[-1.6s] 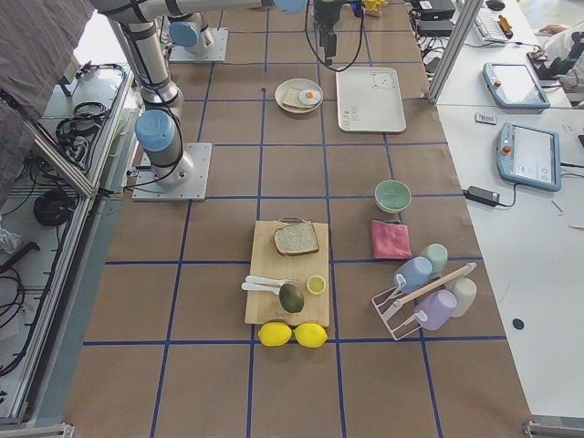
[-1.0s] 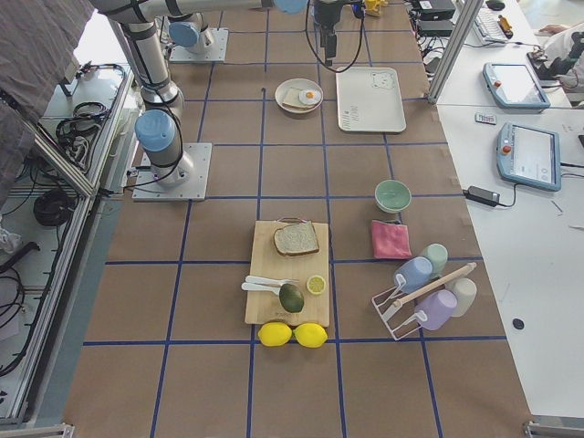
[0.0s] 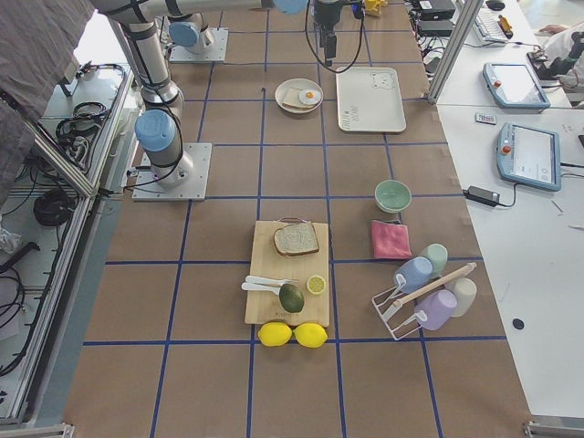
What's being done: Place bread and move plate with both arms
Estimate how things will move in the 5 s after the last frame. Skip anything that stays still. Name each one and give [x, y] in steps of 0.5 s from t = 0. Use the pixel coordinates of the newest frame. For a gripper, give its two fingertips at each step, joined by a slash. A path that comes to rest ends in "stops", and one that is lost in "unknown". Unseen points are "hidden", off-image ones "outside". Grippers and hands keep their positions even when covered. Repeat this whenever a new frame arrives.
robot's right gripper: [324, 48]/[328, 65] [324, 48]/[328, 65] [324, 48]/[328, 66] [324, 48]/[329, 66] [324, 48]/[329, 66] [324, 48]/[328, 66] [324, 48]/[328, 66] [328, 61]/[334, 79] [326, 121]/[334, 146] [312, 178]/[322, 205] [302, 219]/[310, 244]

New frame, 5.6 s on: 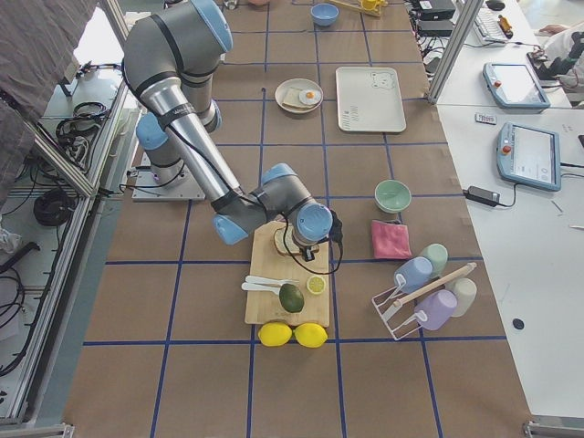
brown-crusted bread slice: [297, 239] [297, 239] [297, 239] [297, 239] [298, 238] [300, 232] [312, 178] [324, 125] [318, 104] [307, 92] [300, 87]
robot's right gripper: [298, 234]/[302, 250] [295, 240]/[297, 256] [295, 244]/[297, 257] [296, 251]/[296, 253] [297, 252]/[297, 253] [299, 248]/[300, 249] [309, 210]/[309, 210] [326, 136]/[326, 137] [321, 79]/[321, 79] [310, 83]/[310, 84] [297, 89]/[297, 90]

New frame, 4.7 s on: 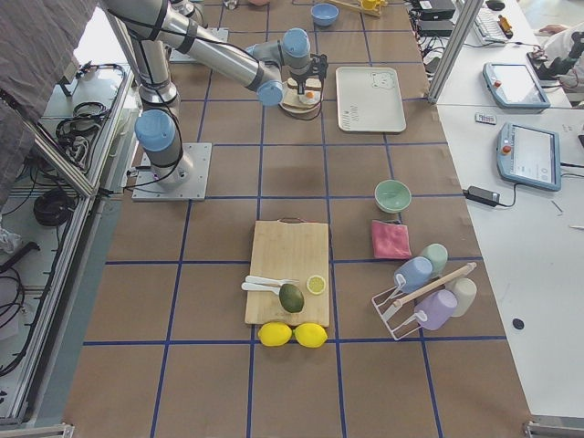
brown-crusted bread slice: [301, 86] [300, 89] [298, 92] [297, 93] [297, 93] [297, 93] [297, 93] [297, 93] [297, 93] [300, 92] [314, 89]
round cream plate with bread and fried egg: [298, 96] [298, 96] [298, 96] [298, 96] [298, 96] [298, 96] [298, 96] [298, 96] [298, 96] [301, 95] [315, 92]
robot's left gripper: outside outside outside outside outside outside/[305, 7] [295, 36]/[301, 45] [288, 64]/[296, 73] [287, 77]/[294, 84] [292, 82]/[293, 83] [300, 74]/[301, 75]
robot's right gripper: [303, 86]/[303, 87] [295, 90]/[295, 91] [303, 88]/[303, 95] [320, 67]/[319, 87] [335, 50]/[340, 68] [324, 42]/[330, 59] stops

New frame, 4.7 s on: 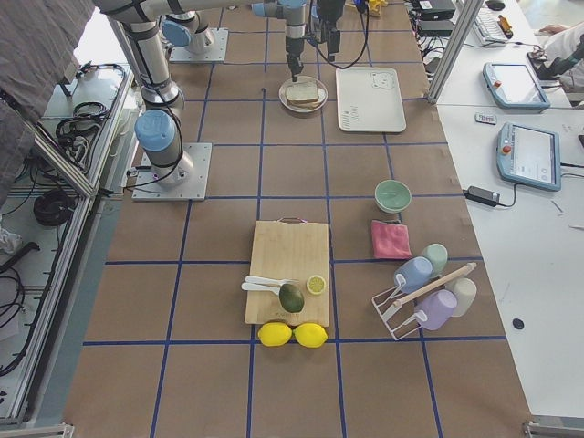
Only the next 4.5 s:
brown-crusted bread slice: [302, 91] [326, 88] [350, 84] [370, 82] [370, 90] stops
round cream plate with bread and fried egg: [303, 94] [327, 90] [352, 86] [373, 83] [371, 92] stops
robot's left gripper: [295, 80]/[296, 80] [311, 66]/[312, 66] [341, 61]/[341, 62] [360, 70]/[360, 70] [357, 71]/[361, 72] [342, 39]/[354, 44] outside/[324, 7] outside outside outside

